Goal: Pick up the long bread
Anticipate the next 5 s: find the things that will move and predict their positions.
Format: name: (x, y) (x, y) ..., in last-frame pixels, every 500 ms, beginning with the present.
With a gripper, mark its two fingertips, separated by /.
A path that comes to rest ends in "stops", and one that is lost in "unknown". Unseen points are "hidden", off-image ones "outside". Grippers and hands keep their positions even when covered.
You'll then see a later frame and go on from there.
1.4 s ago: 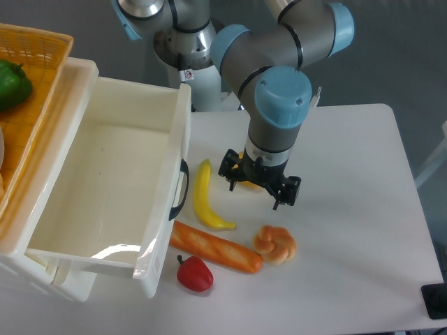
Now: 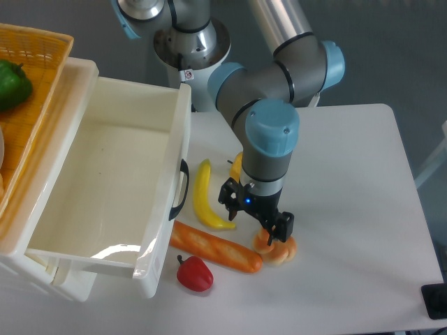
long baguette bread: (213, 246) (213, 246) (213, 246) (213, 246) (213, 246) (213, 246) (213, 246) (213, 245) (212, 244) (230, 233) (246, 228)
gripper: (270, 242)/(234, 220) (260, 251)/(233, 221) (246, 266)/(231, 231) (237, 275)/(226, 238) (231, 270)/(220, 234) (230, 271)/(221, 236) (230, 273)/(221, 237) (227, 263)/(223, 248) (226, 254)/(226, 254) (246, 239)/(246, 239) (270, 225)/(270, 225)

